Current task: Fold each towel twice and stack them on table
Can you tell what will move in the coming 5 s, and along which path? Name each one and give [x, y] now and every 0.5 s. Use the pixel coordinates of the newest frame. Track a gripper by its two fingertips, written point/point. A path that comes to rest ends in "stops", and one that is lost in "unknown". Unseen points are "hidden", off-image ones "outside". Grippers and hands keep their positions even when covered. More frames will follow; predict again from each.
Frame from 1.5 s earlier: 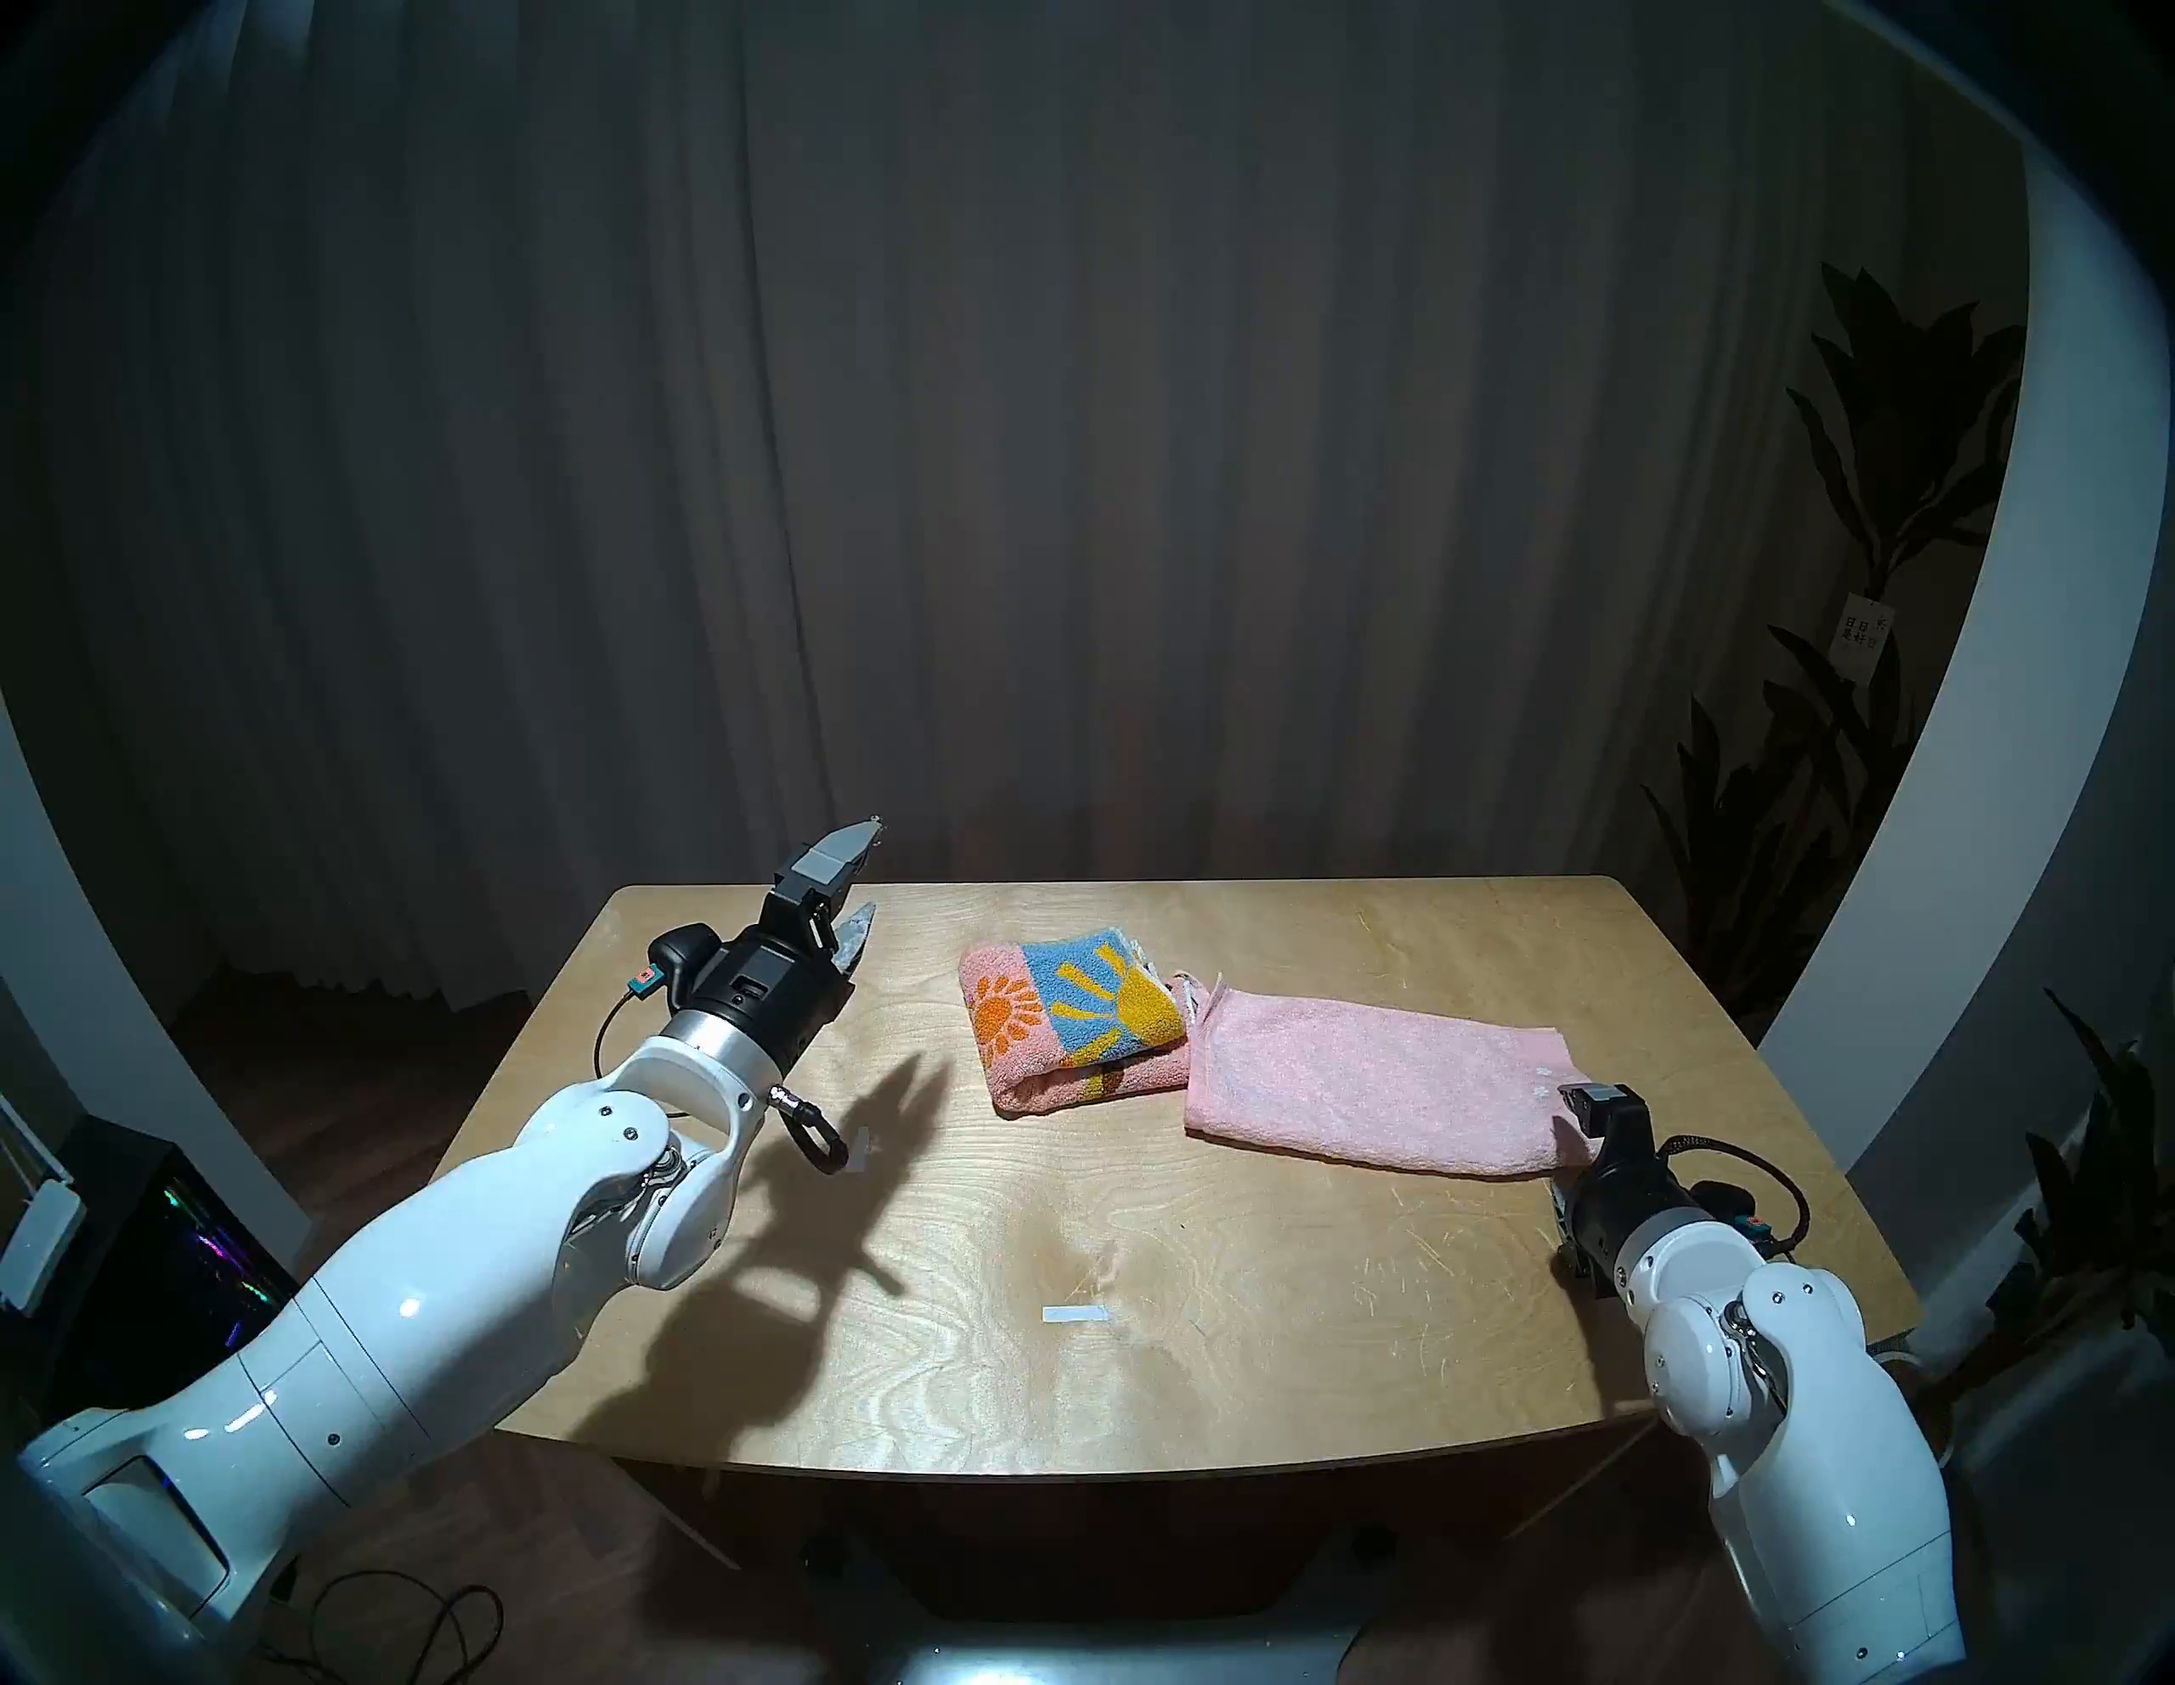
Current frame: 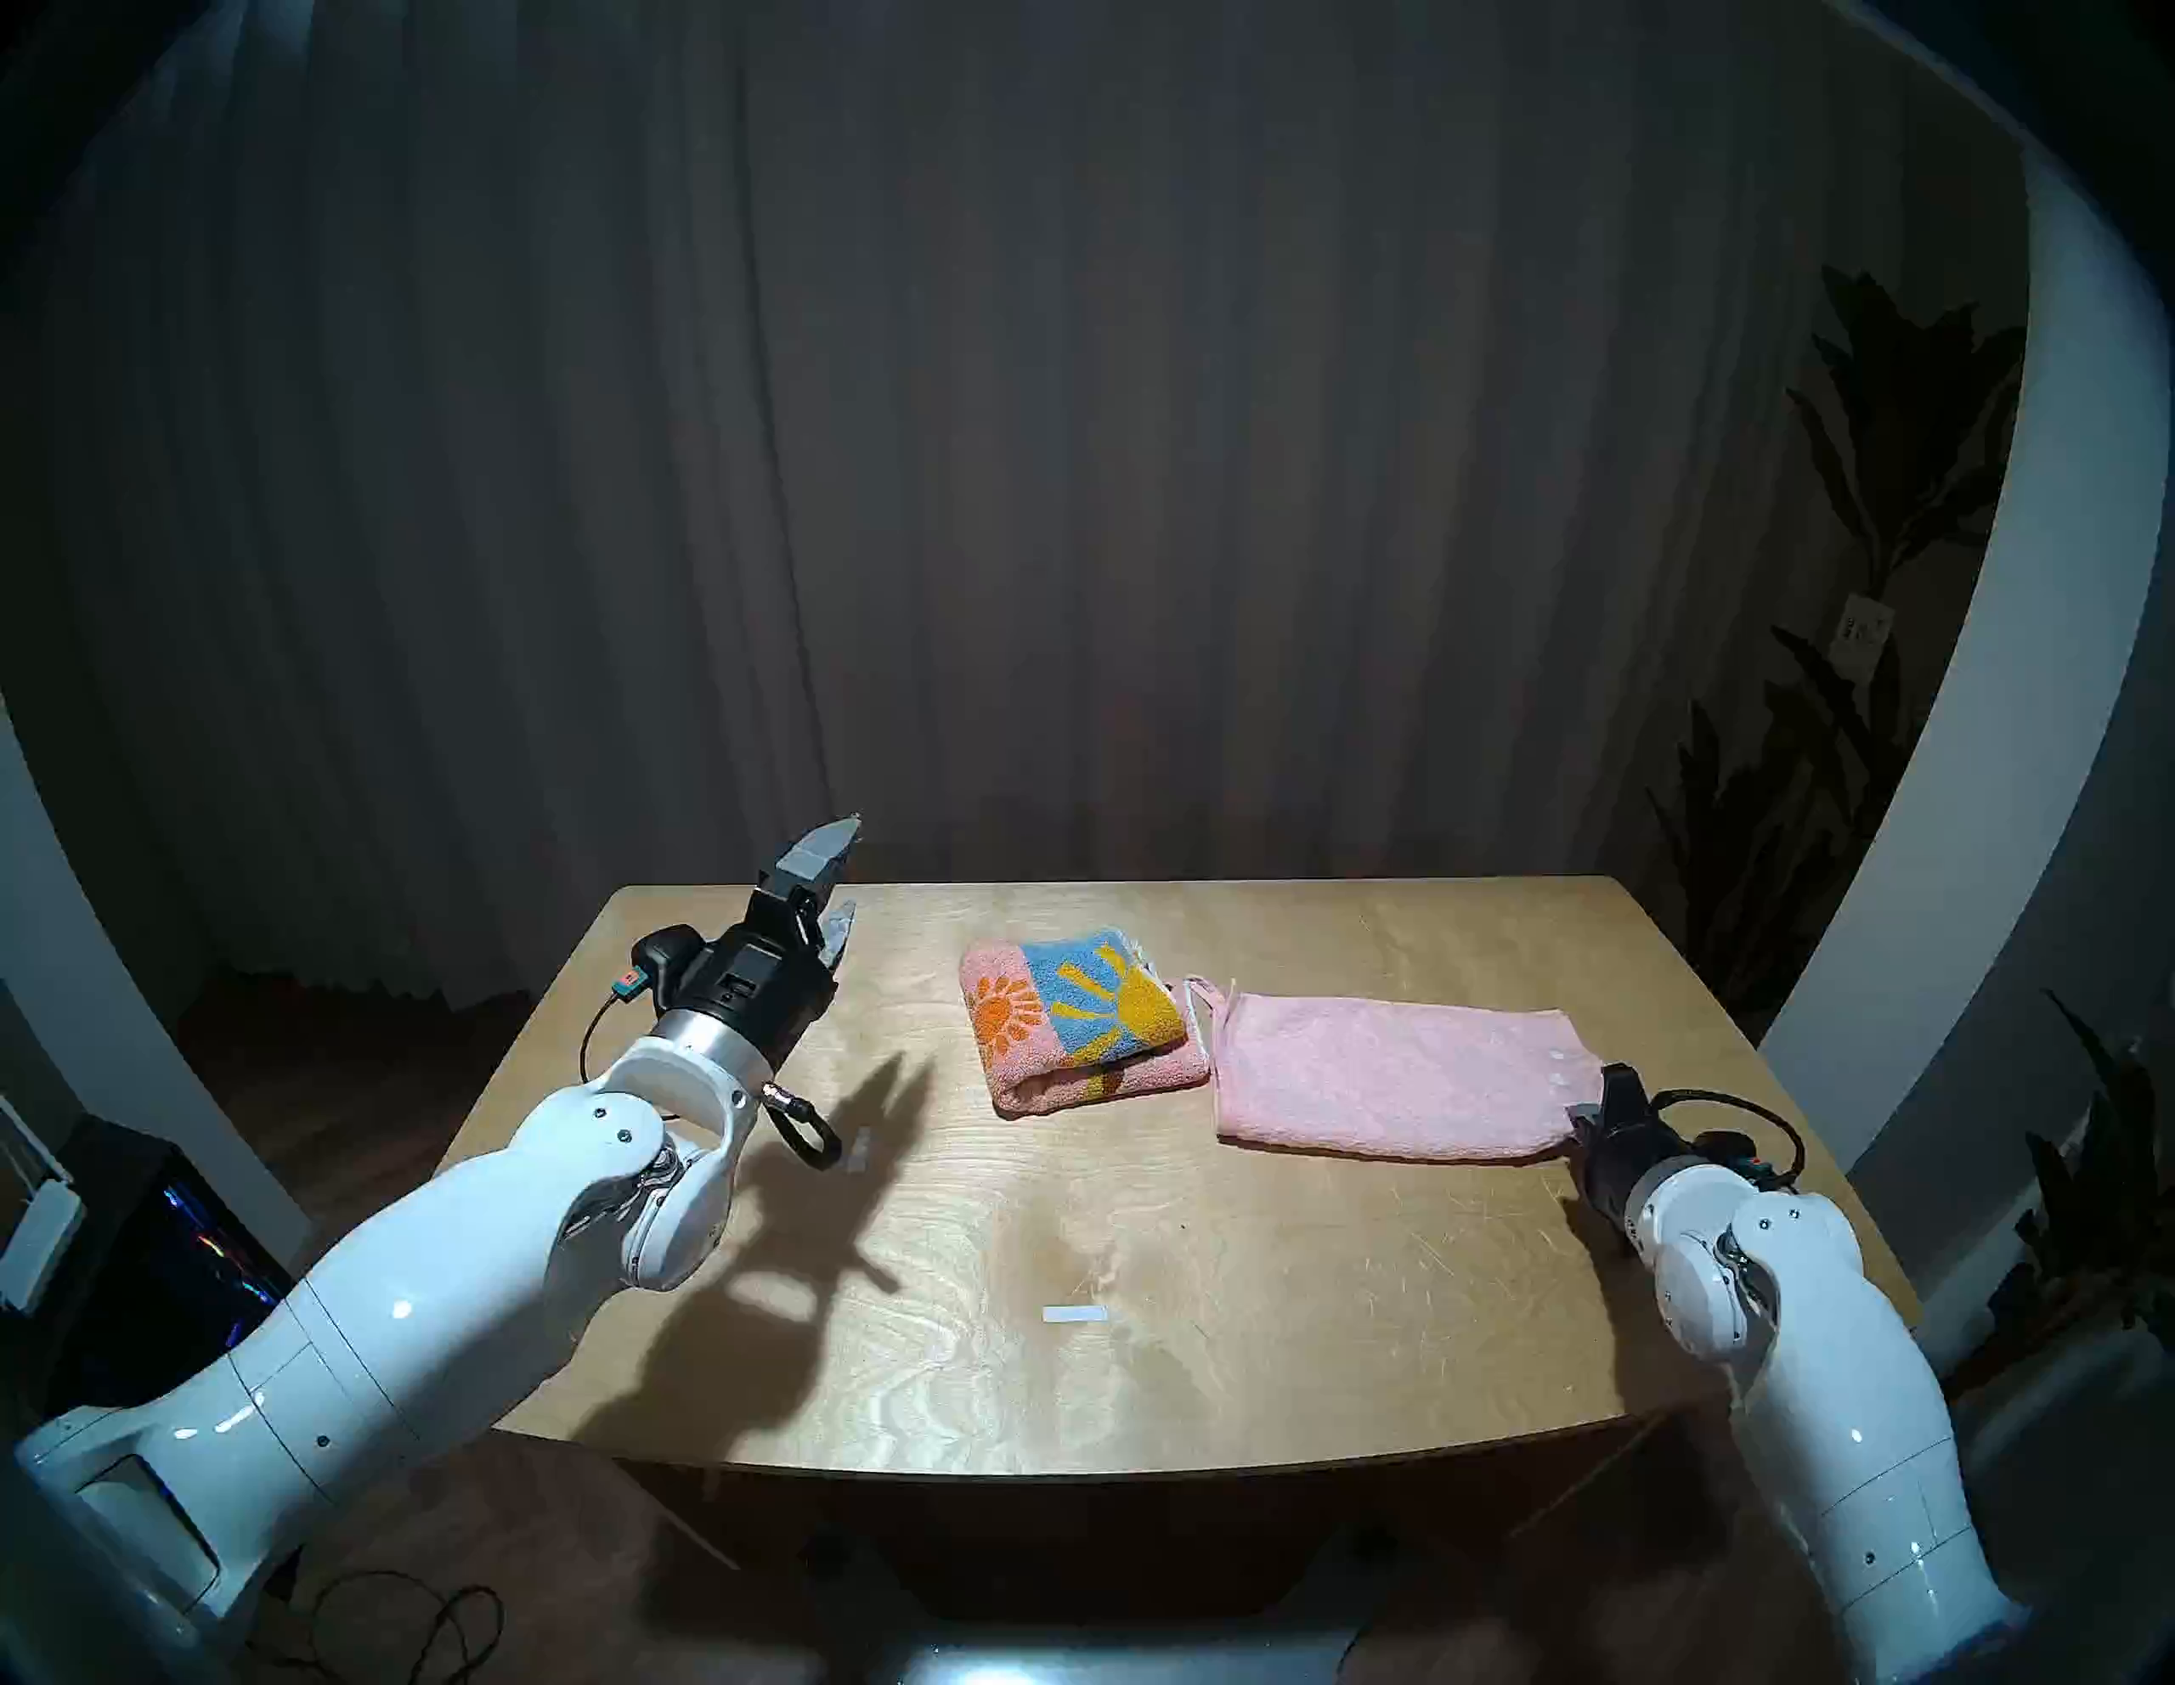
pink towel: [1404, 1077] [1401, 1073] [1399, 1070] [1393, 1067] [1373, 1067] [1356, 1067] [1341, 1071] [1325, 1074] stops
robot's left gripper: [856, 901]/[860, 829] [859, 902]/[860, 828] [839, 909]/[837, 835] [808, 924]/[803, 850] [772, 926]/[764, 851] [739, 935]/[726, 860] [721, 940]/[706, 865] [698, 942]/[679, 867] [681, 948]/[659, 874] [670, 947]/[647, 872] [708, 949]/[693, 878]
robot's right gripper: [1558, 1113]/[1558, 1108] [1599, 1100]/[1598, 1098] [1551, 1030]/[1549, 1027] [1495, 1029]/[1493, 1028] [1445, 1013]/[1442, 1012] [1398, 1028]/[1396, 1028] [1371, 1032]/[1369, 1033] [1334, 1044]/[1332, 1045] [1302, 1077]/[1300, 1079] [1279, 1105]/[1276, 1109] [1303, 1083]/[1250, 1121]

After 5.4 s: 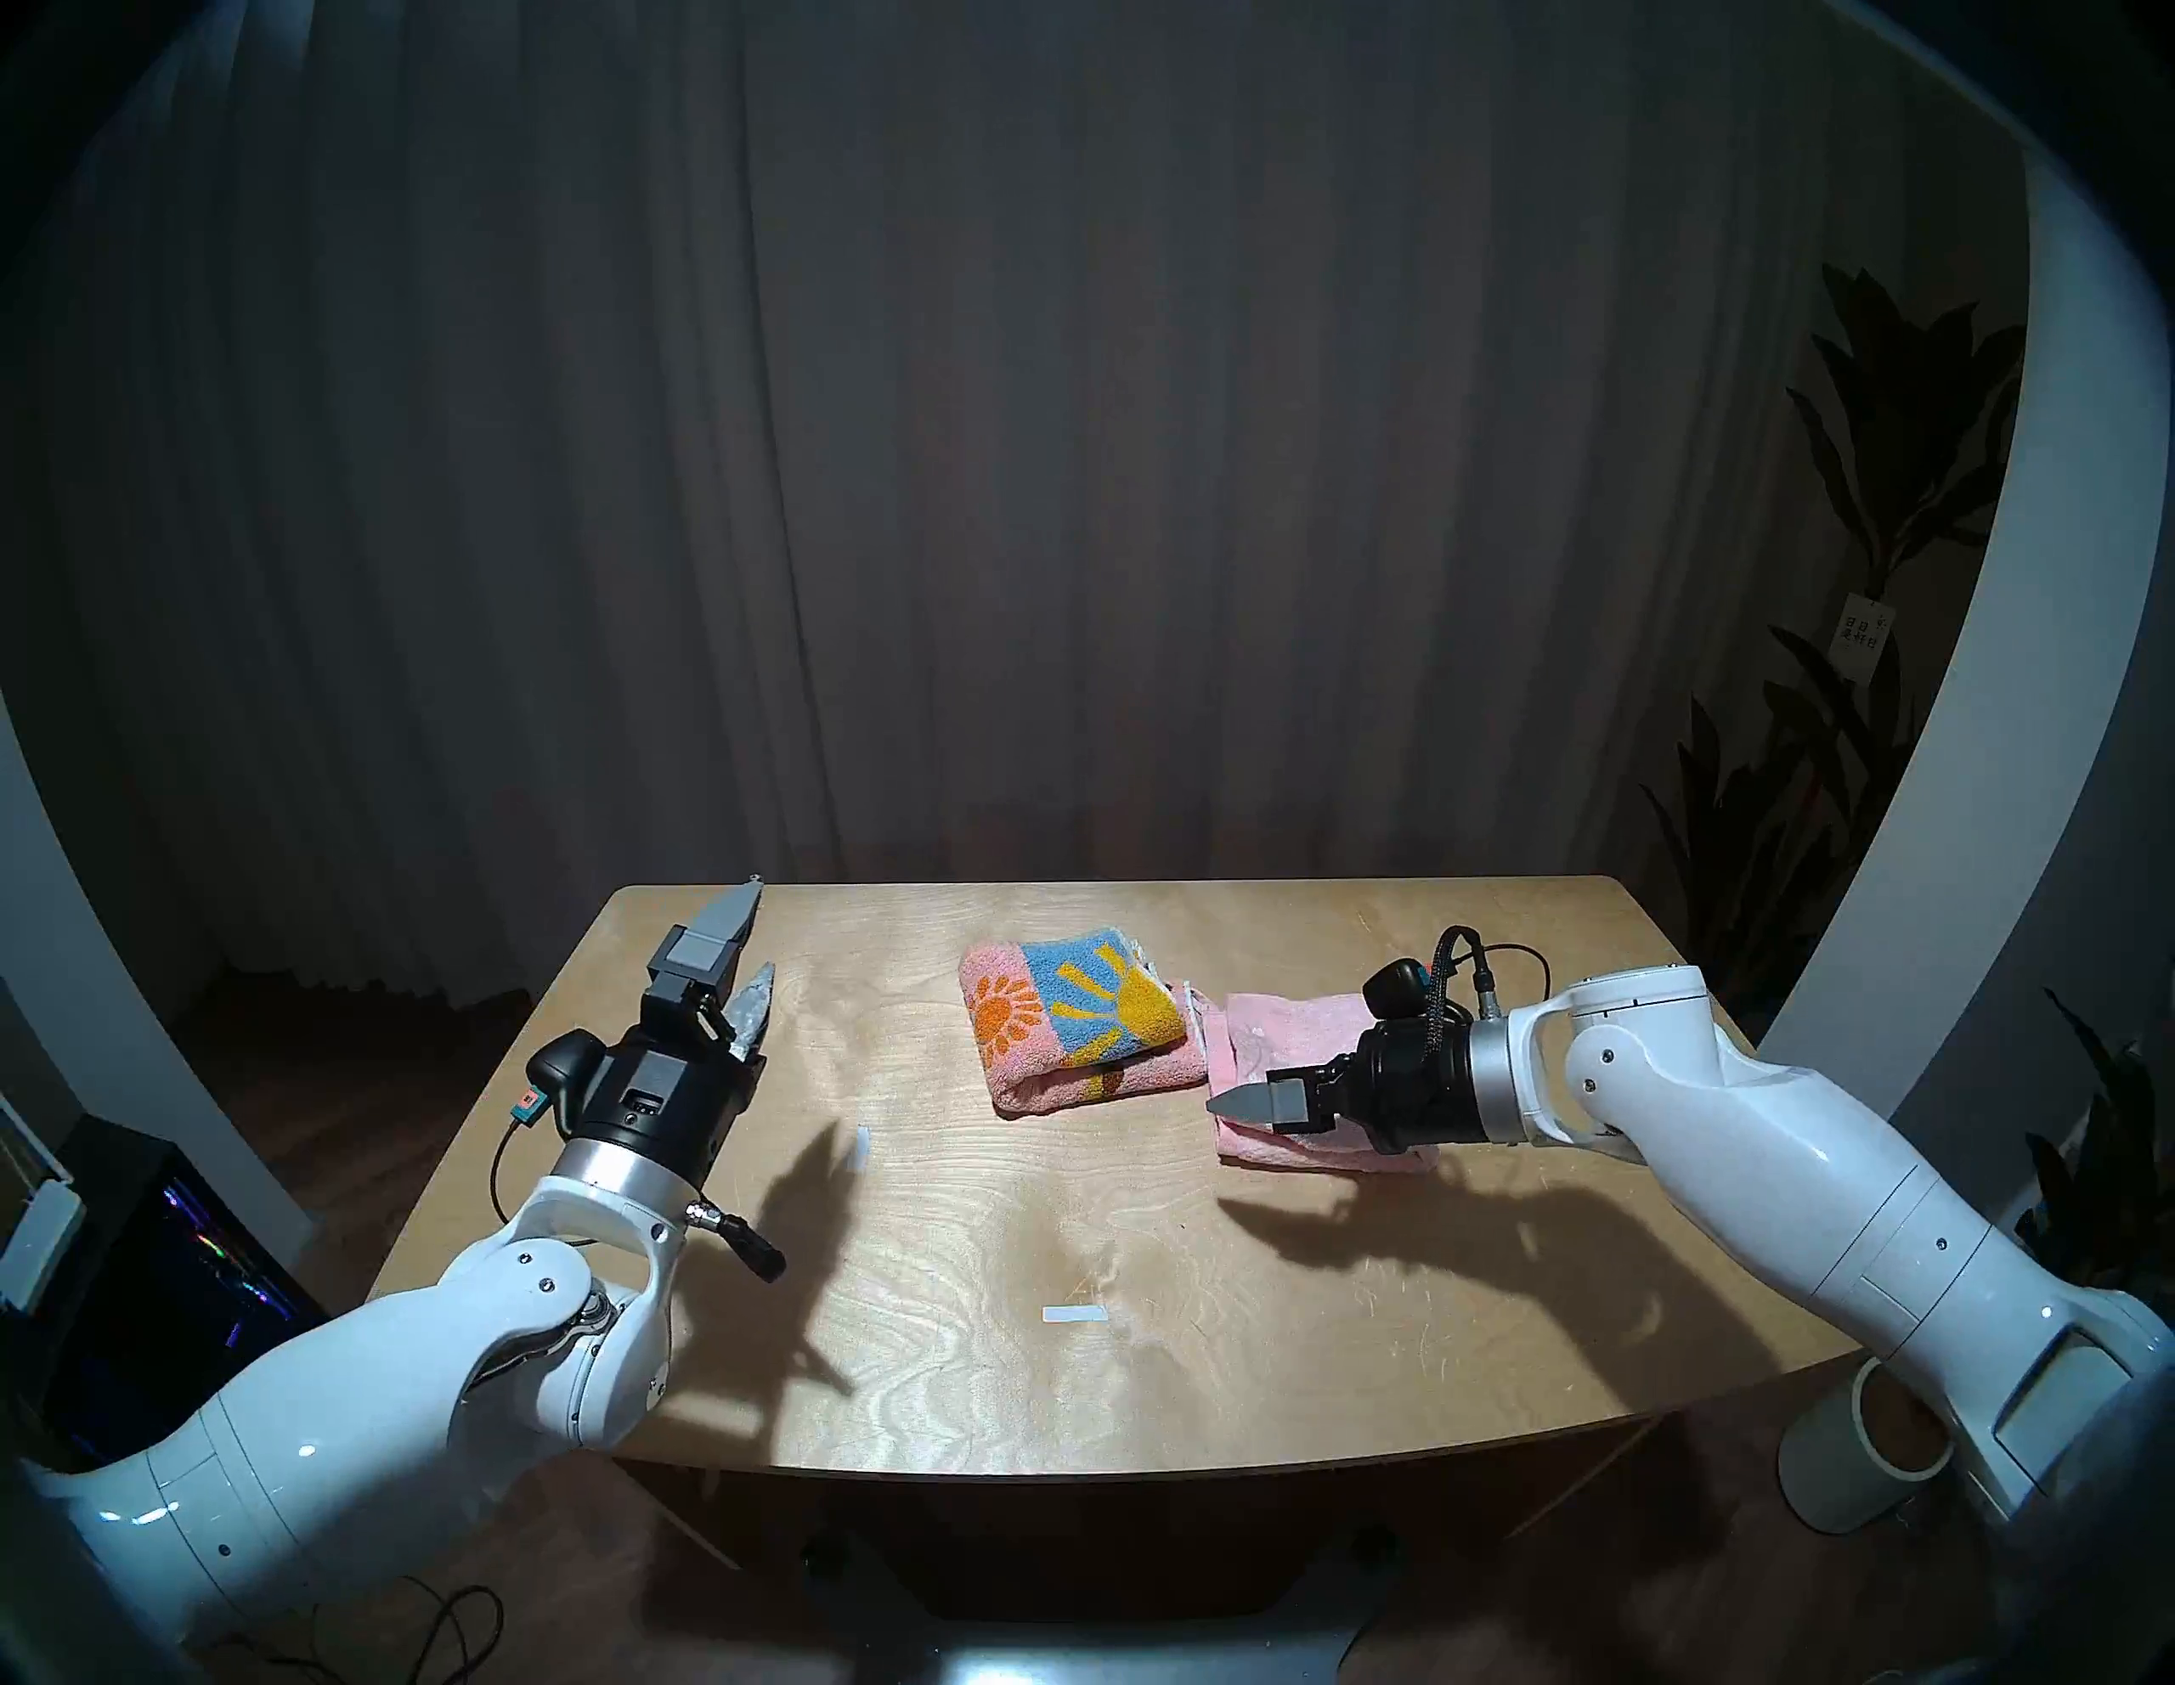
robot's left gripper: [767, 962]/[754, 891] [828, 986]/[812, 912] [866, 1002]/[844, 923] [928, 1050]/[903, 966] [996, 1094]/[971, 1003] [1045, 1099]/[1019, 1003] [1078, 1100]/[1053, 1000] [1113, 1112]/[1089, 1008] [1115, 1095]/[1093, 990] [1089, 1094]/[1069, 991] [1106, 1100]/[1084, 995]
robot's right gripper: [1264, 1095]/[1215, 1103] [1267, 1101]/[1229, 1082] [1349, 1084]/[1325, 1041] [1392, 1093]/[1384, 1033] [1393, 1113]/[1401, 1044] [1413, 1108]/[1436, 1034] [1428, 1114]/[1463, 1039] [1446, 1108]/[1490, 1033] [1454, 1097]/[1500, 1020] [1422, 1120]/[1470, 1040] [1415, 1130]/[1467, 1049]

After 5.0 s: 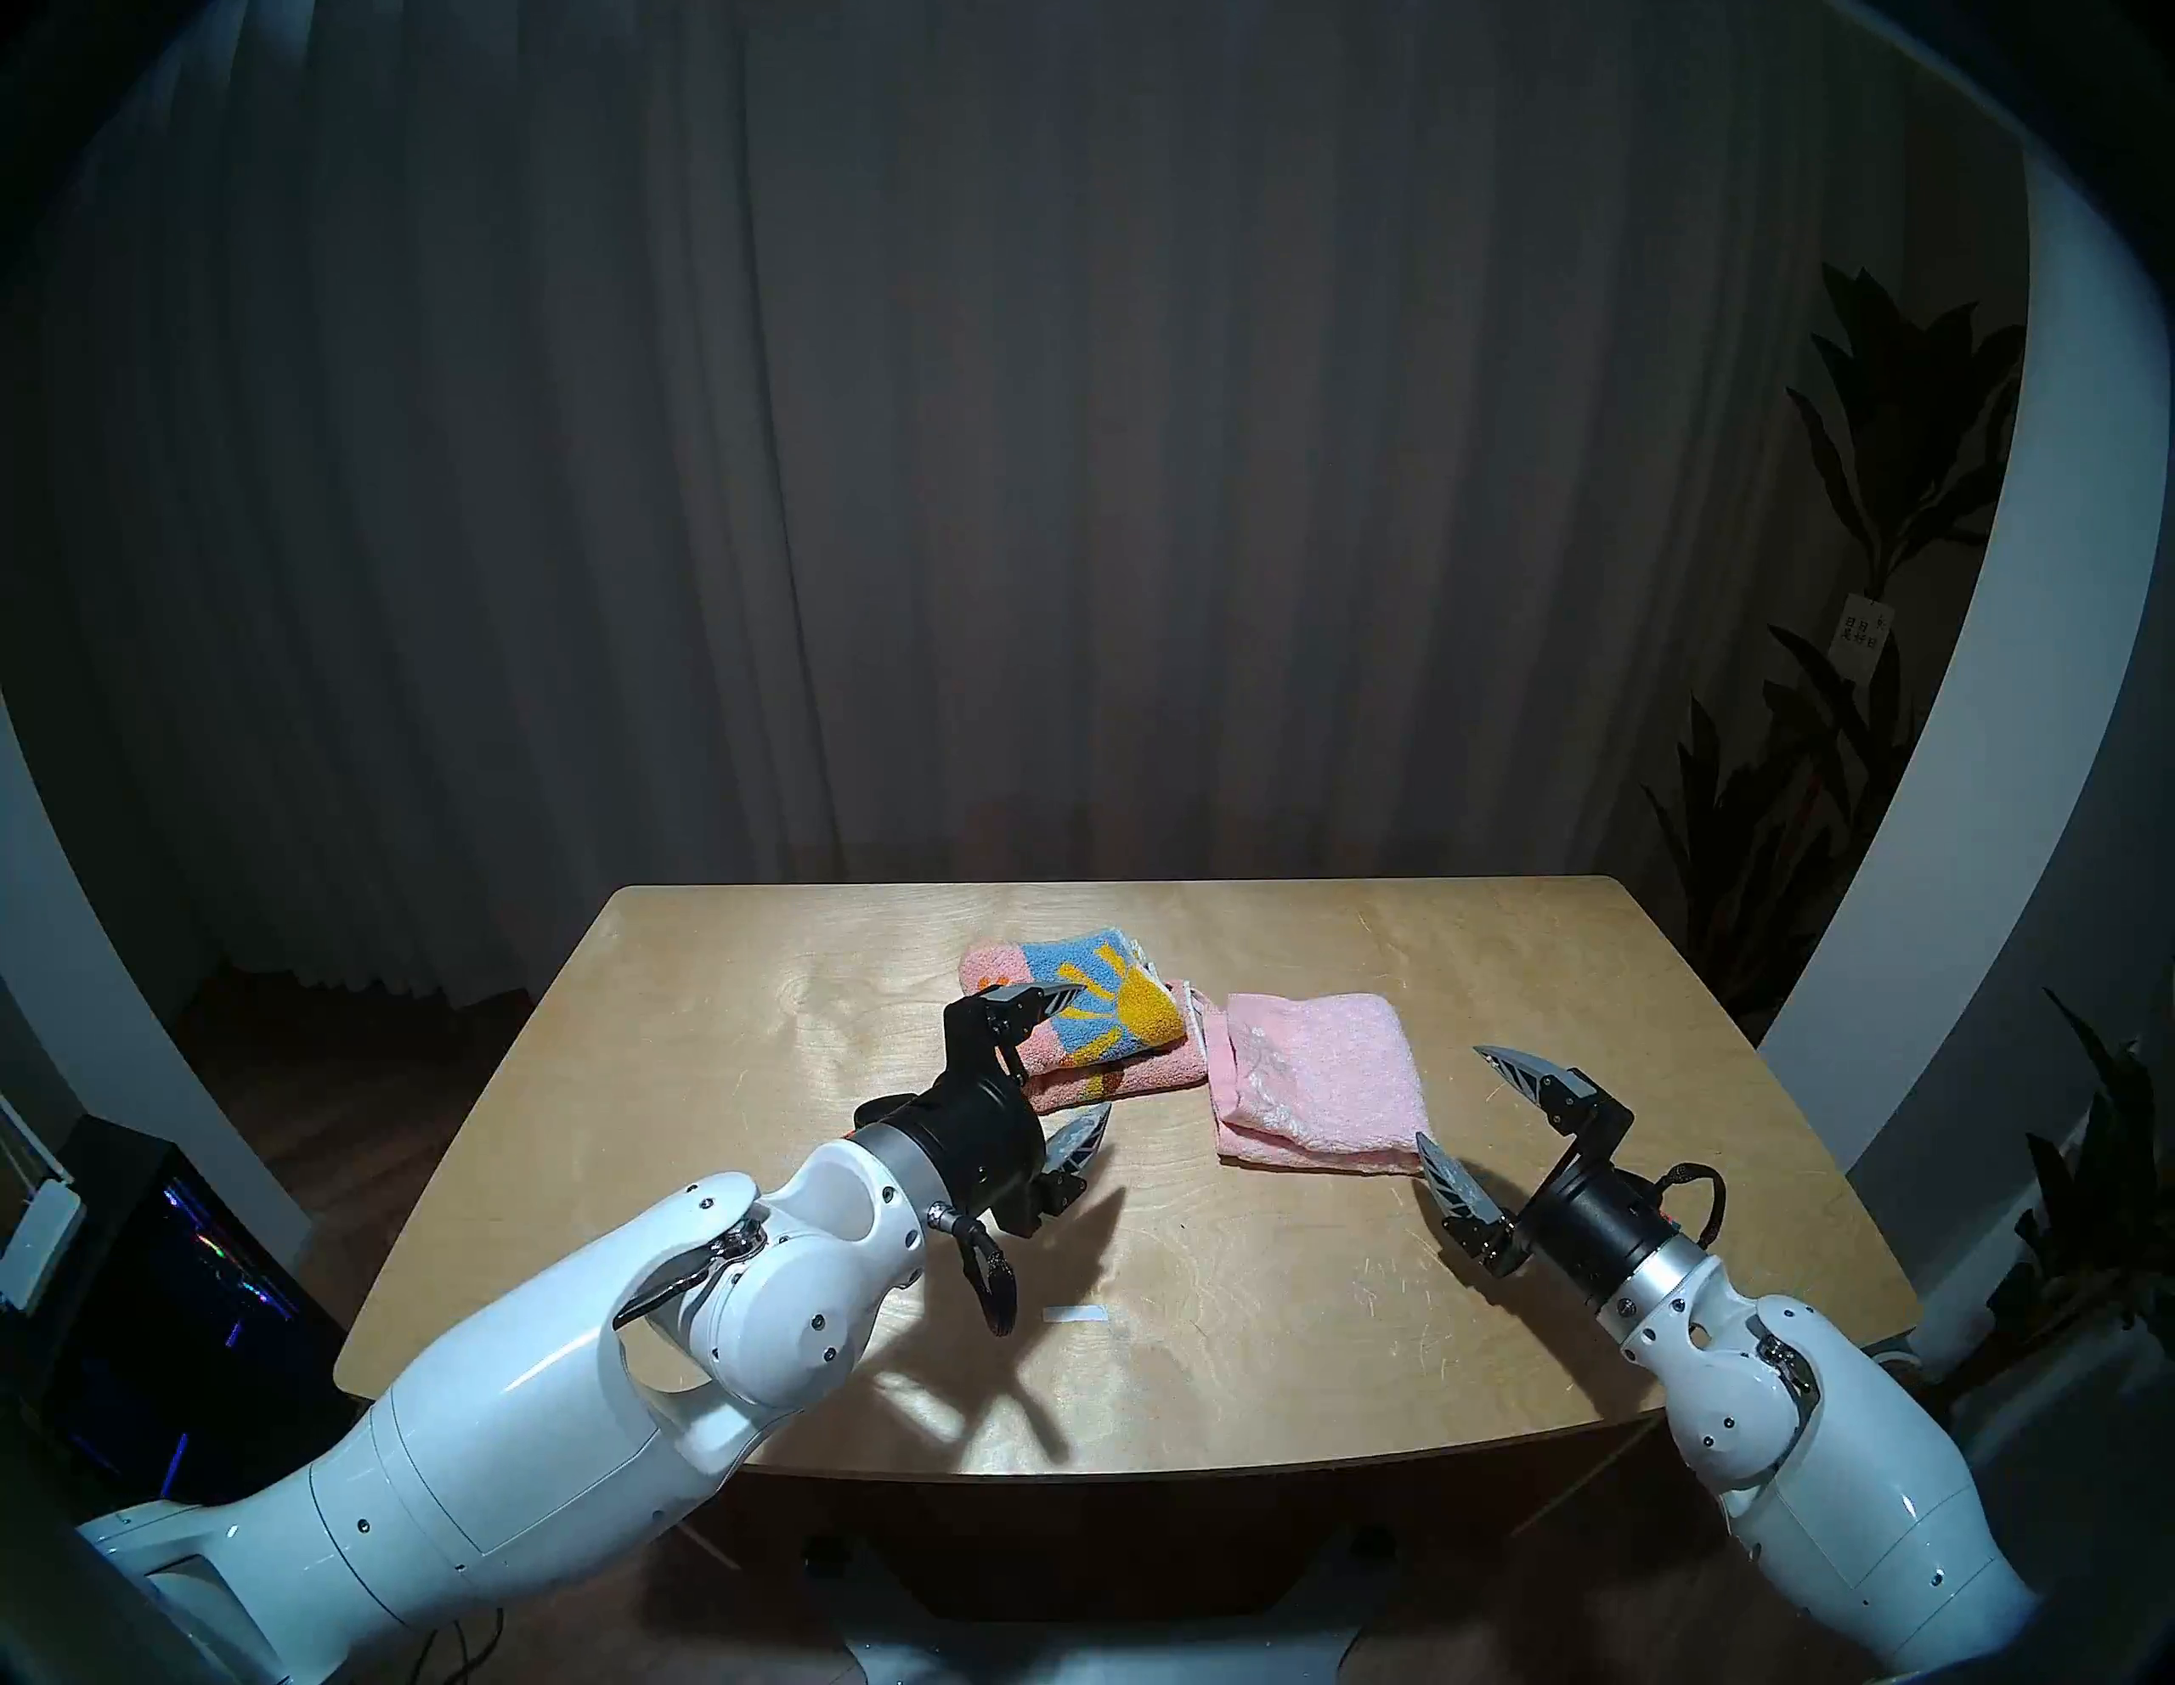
robot's left gripper: [1106, 1100]/[1084, 995] [1139, 1129]/[1121, 1023] [1173, 1182]/[1166, 1076] [1177, 1167]/[1179, 1065] [1172, 1152]/[1184, 1055] [1187, 1151]/[1200, 1055] [1218, 1189]/[1226, 1090] [1234, 1188]/[1240, 1090] [1253, 1183]/[1268, 1089] [1262, 1167]/[1280, 1076] [1270, 1153]/[1290, 1068]
robot's right gripper: [1415, 1130]/[1467, 1049] [1430, 1126]/[1488, 1045] [1455, 1133]/[1518, 1052] [1472, 1158]/[1535, 1075] [1480, 1189]/[1540, 1100] [1503, 1220]/[1557, 1124] [1480, 1214]/[1518, 1112] [1434, 1202]/[1458, 1103] [1415, 1189]/[1437, 1093] [1402, 1188]/[1423, 1095] [1389, 1167]/[1407, 1078]

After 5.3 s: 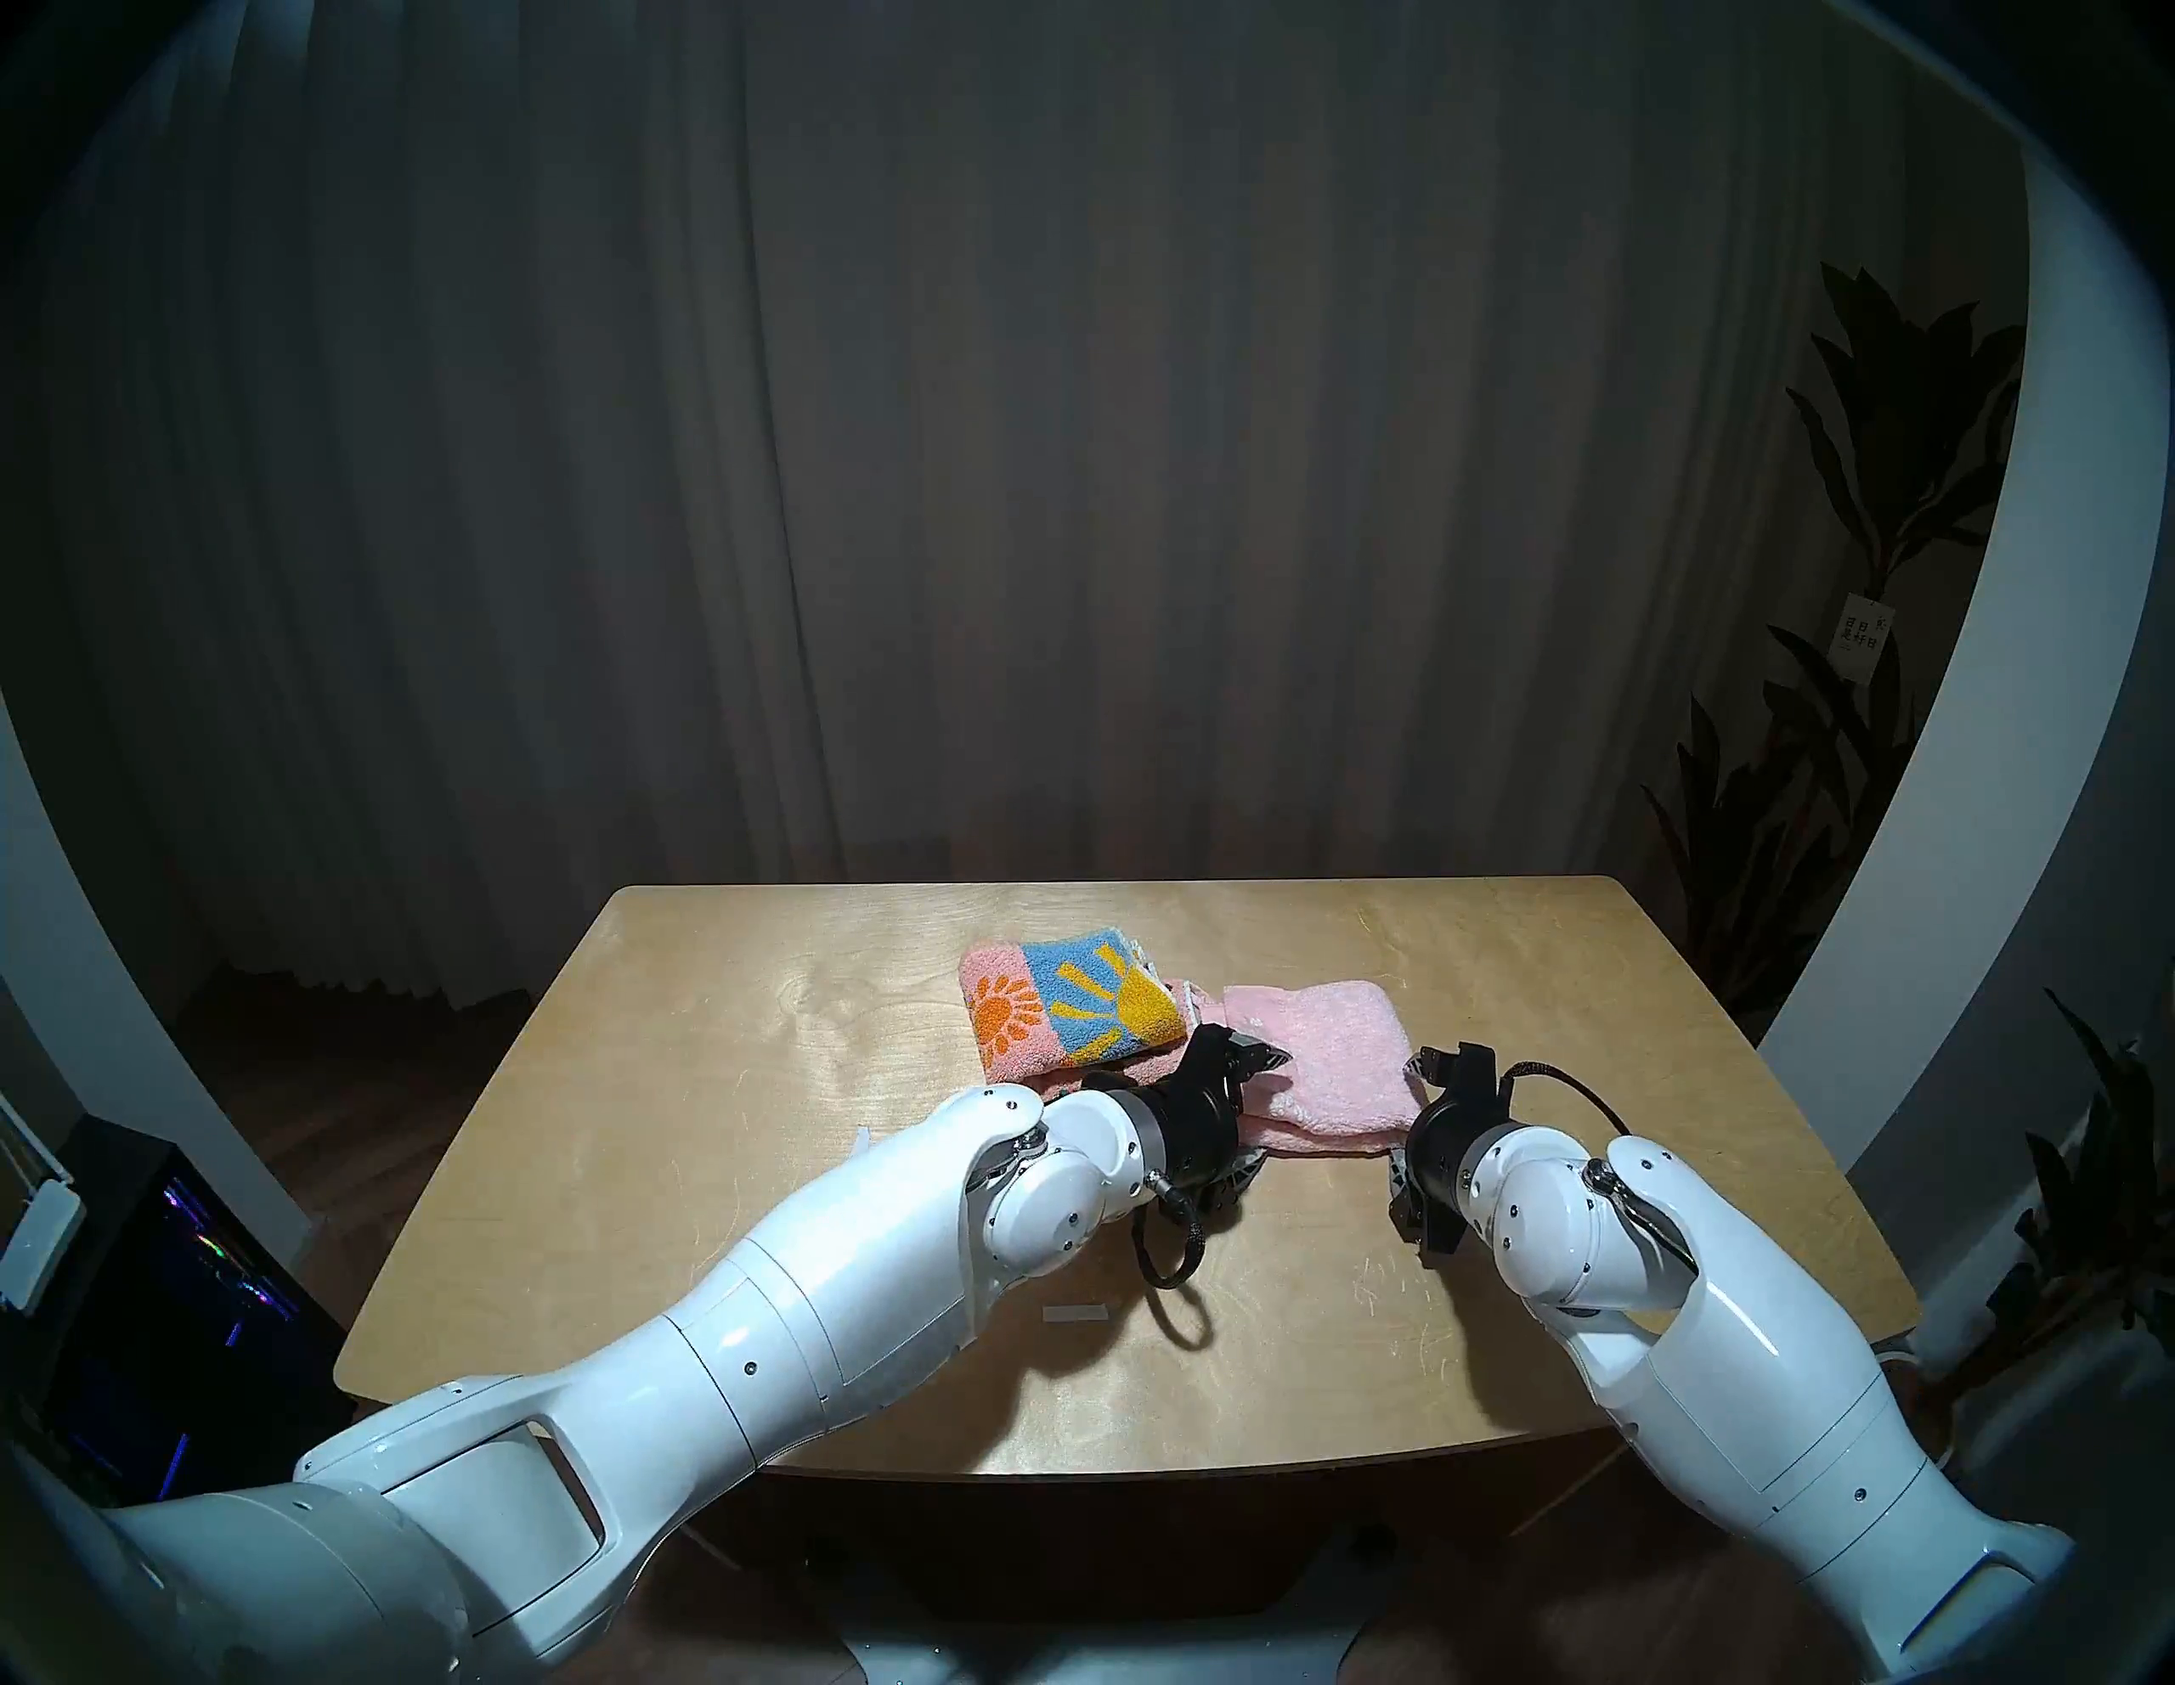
pink towel: [1315, 1067] [1317, 1062] [1320, 1058] [1322, 1053] [1329, 1051] [1336, 1050] [1339, 1046] [1336, 1029] [1336, 1000] [1336, 971] [1327, 942]
robot's left gripper: [1272, 1148]/[1292, 1066] [1274, 1135]/[1290, 1057] [1277, 1128]/[1289, 1068] [1283, 1117]/[1291, 1081] [1287, 1098]/[1288, 1095] [1296, 1091]/[1296, 1089] [1304, 1083]/[1305, 1080] [1301, 1074]/[1302, 1071] [1292, 992]/[1292, 990] [1294, 965]/[1295, 963] [1281, 938]/[1281, 936]
robot's right gripper: [1385, 1156]/[1403, 1071] [1382, 1151]/[1400, 1071] [1385, 1140]/[1394, 1103] [1387, 1138]/[1396, 1104] [1395, 1121]/[1396, 1116] [1408, 1118]/[1409, 1115] [1417, 1105]/[1418, 1103] [1421, 1074]/[1423, 1071] [1416, 1030]/[1418, 1027] [1424, 990]/[1426, 987] [1415, 957]/[1417, 955]

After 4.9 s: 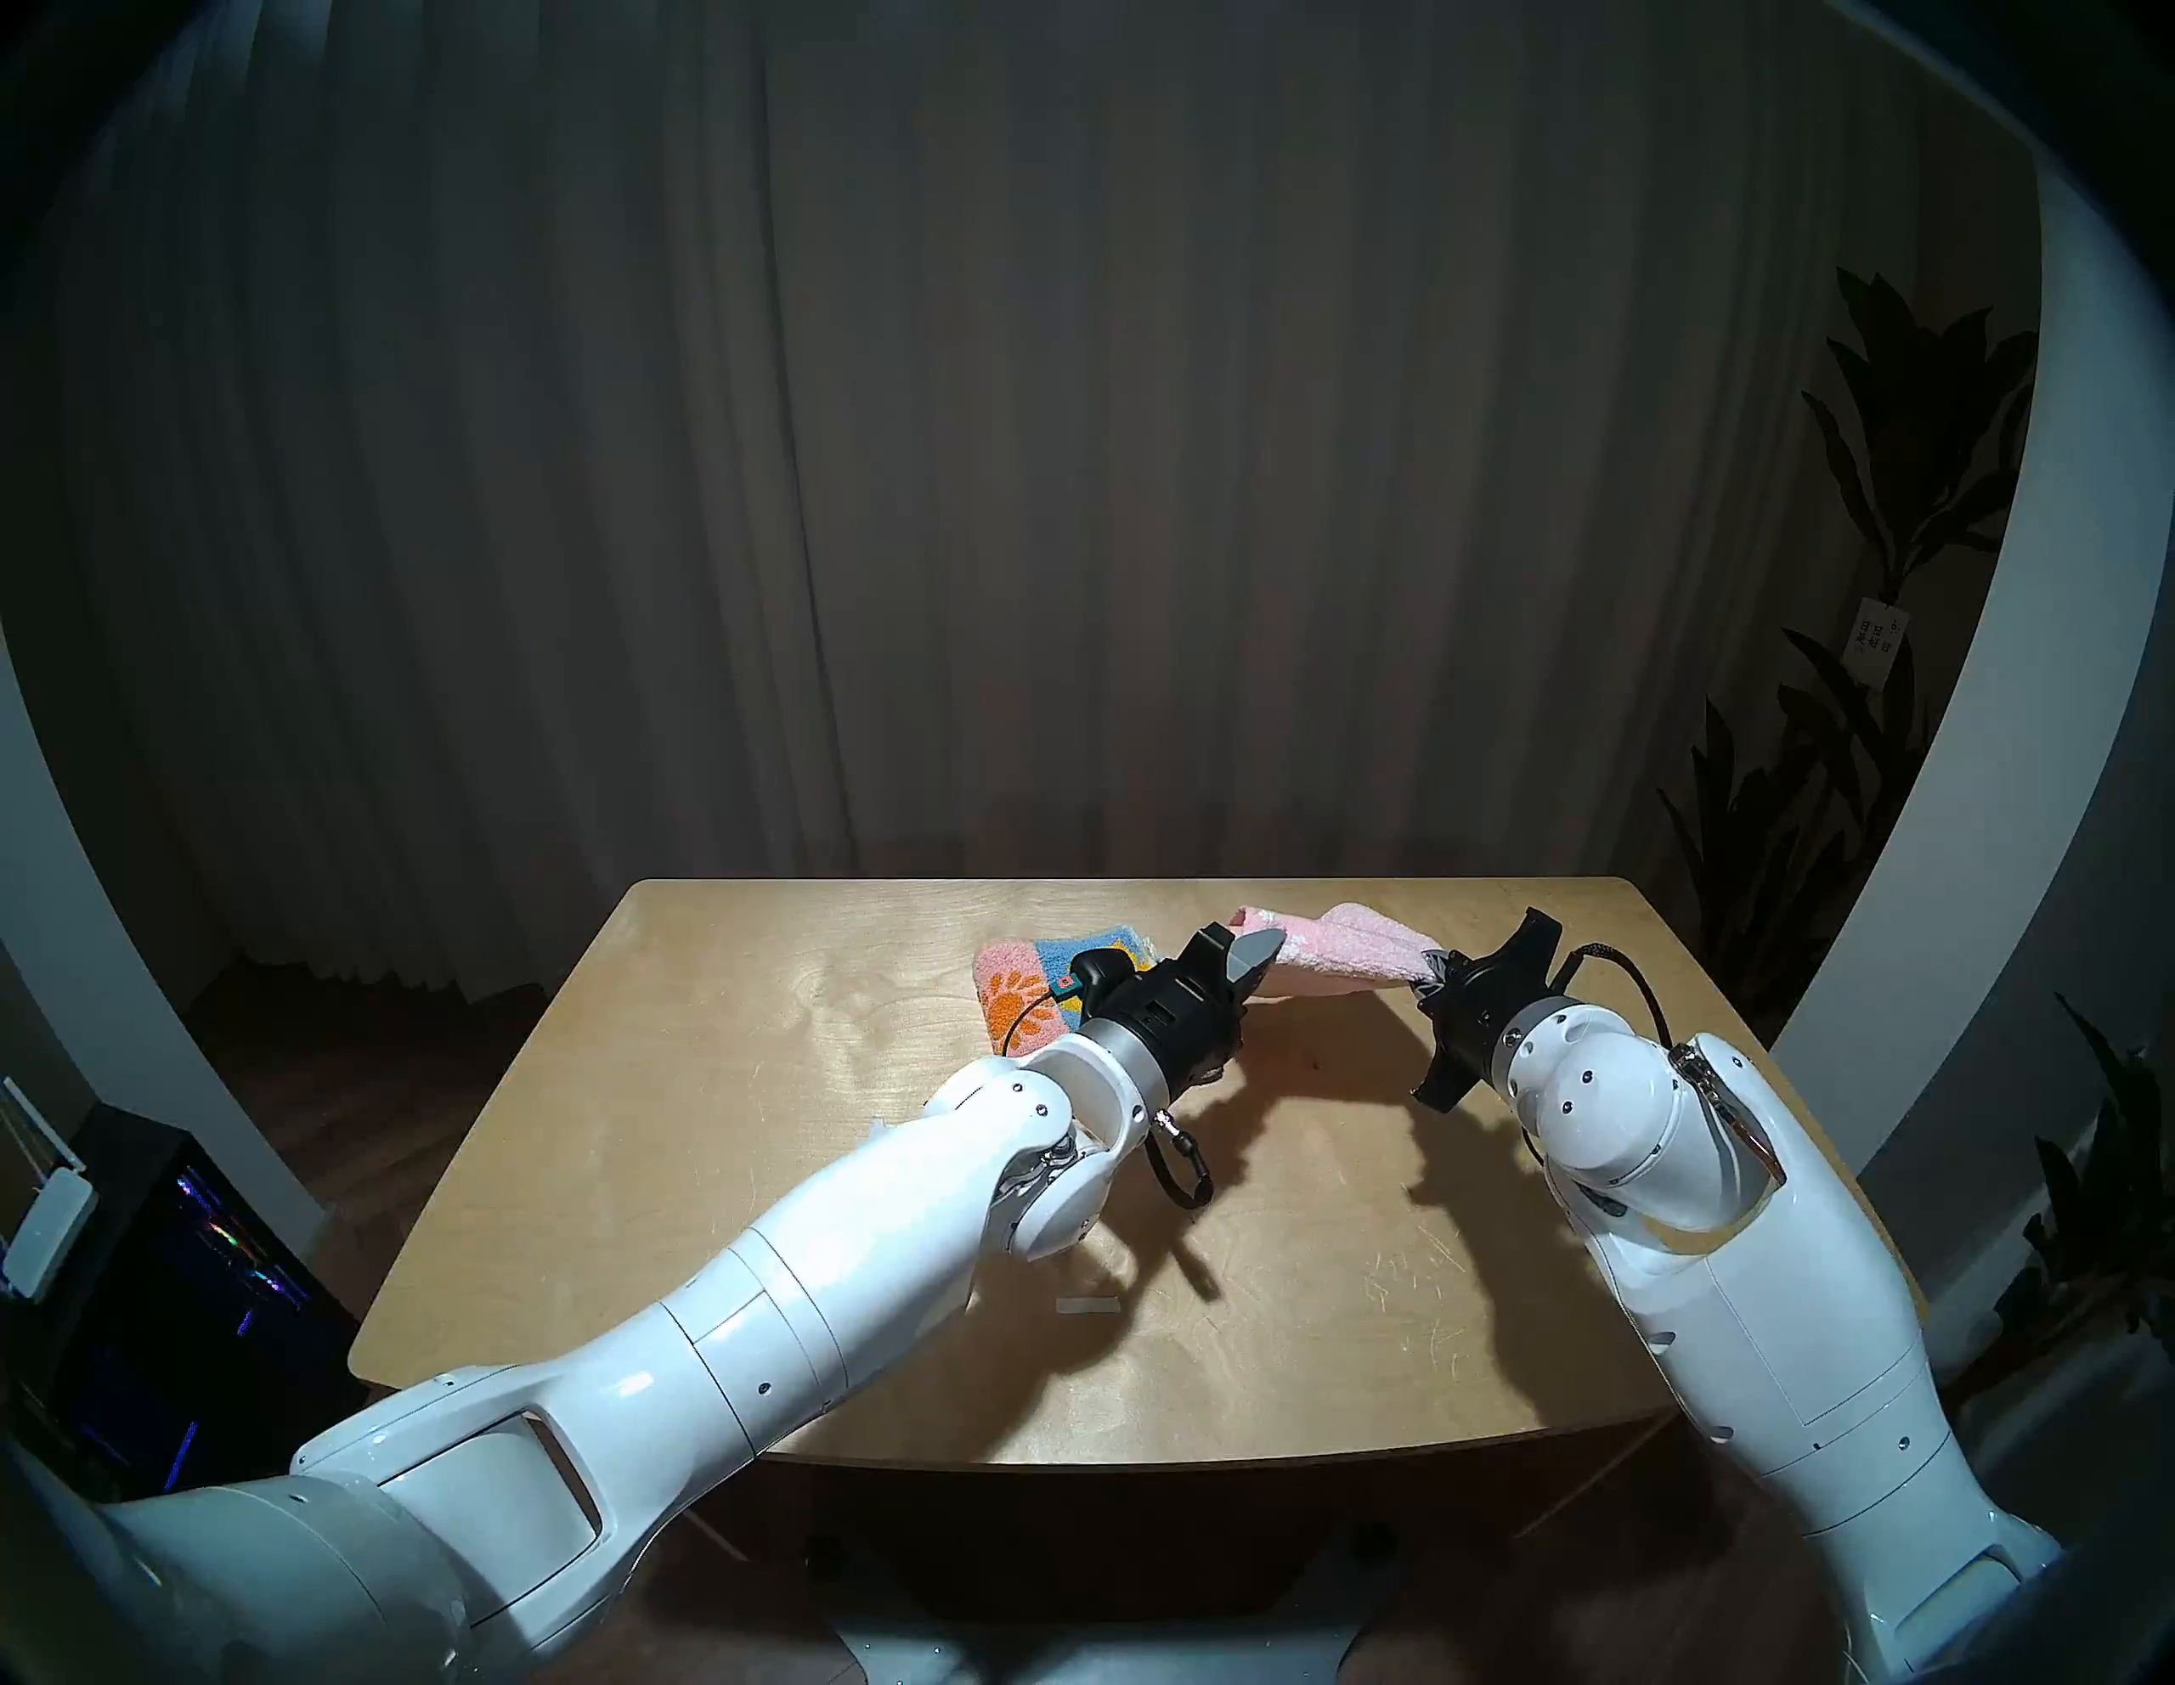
pink towel: [1332, 951] [1308, 907] [1247, 885] [1187, 866] [1146, 850] [1114, 852] [1087, 864] [1088, 905] [1099, 953] stops
robot's left gripper: [1285, 946]/[1286, 943] [1262, 903]/[1263, 900] [1203, 869]/[1203, 867] [1139, 845]/[1139, 843] [1096, 817]/[1096, 814] [1063, 821]/[1064, 819] [1032, 830]/[1032, 828] [1047, 900]/[1047, 898] [1058, 960]/[1058, 959] [1064, 1005]/[1064, 1003] [1051, 1009]/[1053, 1003]
robot's right gripper: [1419, 965]/[1421, 963] [1399, 921]/[1401, 918] [1340, 896]/[1342, 893] [1277, 868]/[1279, 865] [1236, 833]/[1238, 830] [1203, 837]/[1205, 834] [1166, 854]/[1167, 851] [1169, 920]/[1171, 917] [1167, 1000]/[1168, 997] [1175, 1018]/[1176, 1015] [1168, 1020]/[1169, 1017]

